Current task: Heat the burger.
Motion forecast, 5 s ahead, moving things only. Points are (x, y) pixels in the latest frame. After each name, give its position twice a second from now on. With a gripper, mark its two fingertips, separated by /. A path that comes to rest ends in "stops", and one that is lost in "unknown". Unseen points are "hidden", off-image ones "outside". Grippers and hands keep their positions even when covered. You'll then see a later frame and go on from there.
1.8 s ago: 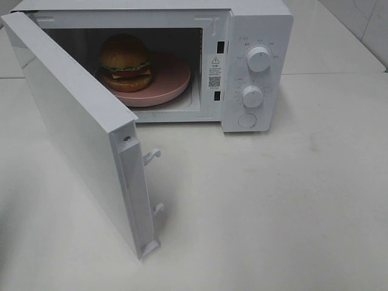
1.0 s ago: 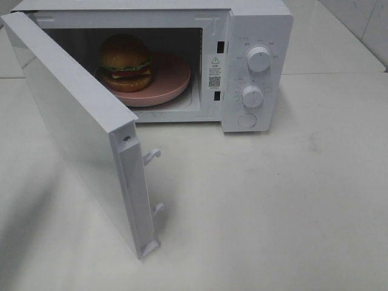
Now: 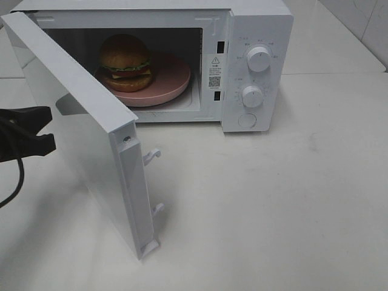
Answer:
white microwave door: (83, 129) (109, 107) (122, 86) (123, 77) (123, 74) stops
left gripper: (48, 111)/(51, 116) (95, 104)/(98, 110) (143, 86)/(146, 90) (168, 68)/(172, 71) (180, 69)/(185, 71) (187, 76)/(196, 80) (172, 112)/(202, 120) (157, 148)/(207, 161) (113, 164)/(172, 185) (34, 156)/(72, 179) outside

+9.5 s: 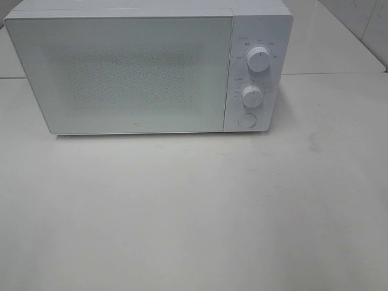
right gripper: outside outside (356, 69)/(387, 64) (350, 84)/(387, 80) (342, 102)/(387, 97) (332, 102)/(387, 97) (294, 113)/(353, 109) (261, 111)/(320, 108) (242, 106)/(298, 104) (226, 100)/(279, 99) (229, 96)/(278, 95)

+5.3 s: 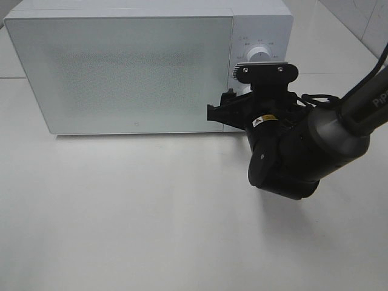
right gripper: (230, 93)/(277, 93) (229, 94)/(276, 94) (236, 94)/(268, 94) (241, 93)/(263, 95) (243, 91)/(262, 98) (245, 89)/(260, 103) (248, 87)/(256, 104) (252, 87)/(252, 105) (254, 86)/(249, 106) (254, 86)/(248, 107) (252, 85)/(248, 112)

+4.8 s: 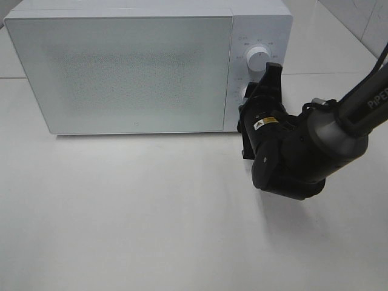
right gripper: (253, 86)/(248, 107) (249, 82)/(247, 122) (241, 99)/(255, 135) (231, 121)/(256, 136) (242, 161)/(259, 136) (284, 193)/(303, 160) (338, 223)/(373, 195) outside outside outside outside

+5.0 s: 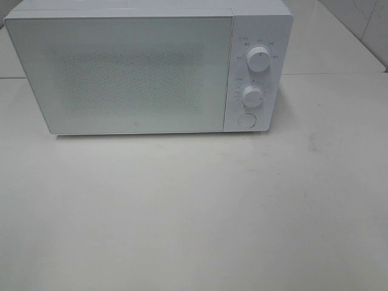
right gripper: outside outside outside (380, 93)/(387, 89) (364, 91)/(387, 88) (352, 103)/(387, 99) (322, 113)/(370, 110) (285, 120)/(343, 117) (252, 120)/(309, 117) (247, 117)/(298, 120) (257, 113)/(290, 126)

